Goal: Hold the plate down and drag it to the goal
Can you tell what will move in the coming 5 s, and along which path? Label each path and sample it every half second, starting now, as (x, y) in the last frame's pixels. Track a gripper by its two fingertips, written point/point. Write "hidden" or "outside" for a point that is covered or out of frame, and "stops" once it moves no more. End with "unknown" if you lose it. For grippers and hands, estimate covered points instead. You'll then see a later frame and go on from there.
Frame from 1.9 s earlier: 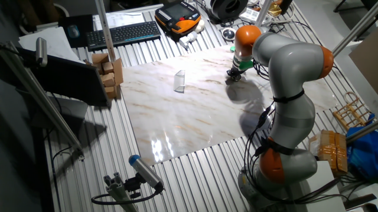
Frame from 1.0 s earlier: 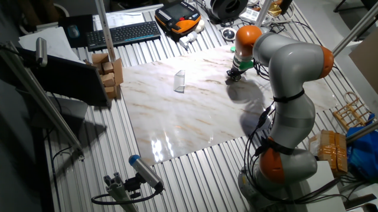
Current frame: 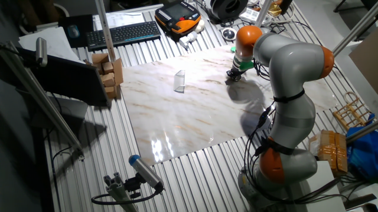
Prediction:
small round metal plate: (236, 77) (236, 77) (236, 78) (235, 78) (235, 78) (234, 79) (234, 79) (233, 79) (232, 79) stops
gripper: (232, 79)/(232, 79) (232, 79)/(232, 79) (231, 79)/(231, 79) (231, 79)/(231, 79) (230, 79)/(230, 79) (230, 80)/(230, 80) (229, 80)/(229, 80) (228, 80)/(228, 80) (227, 80)/(227, 80) stops

